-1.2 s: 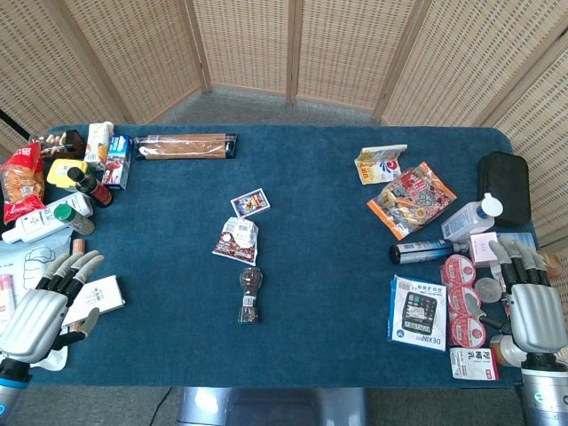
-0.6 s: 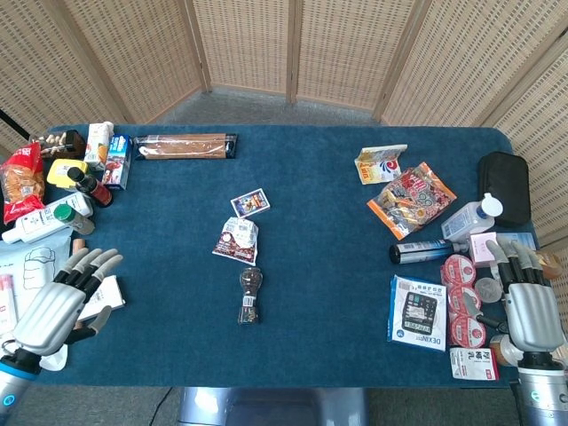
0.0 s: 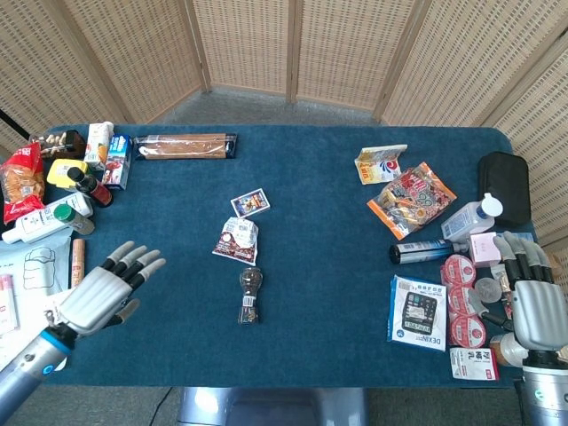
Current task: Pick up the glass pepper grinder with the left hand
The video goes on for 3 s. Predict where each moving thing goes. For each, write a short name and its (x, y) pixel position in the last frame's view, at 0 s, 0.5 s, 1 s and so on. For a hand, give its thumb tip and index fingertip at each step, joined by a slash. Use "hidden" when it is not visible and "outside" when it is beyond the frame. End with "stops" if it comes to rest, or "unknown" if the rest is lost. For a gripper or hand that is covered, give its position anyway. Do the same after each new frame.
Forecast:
glass pepper grinder: (250, 296) (250, 296) (250, 296) (250, 296) (250, 296) (237, 288) (217, 267)
left robot hand: (138, 302)/(165, 261) (173, 301)/(213, 263) (210, 299)/(253, 270) (237, 304)/(275, 280) (249, 311)/(276, 292) (238, 308)/(250, 297) (217, 290)/(228, 276)
right robot hand: (470, 295)/(496, 238) (493, 294)/(525, 244) (517, 301)/(554, 251) (533, 304)/(566, 256) (542, 308)/(566, 261) (538, 307)/(566, 257) (526, 301)/(563, 249)

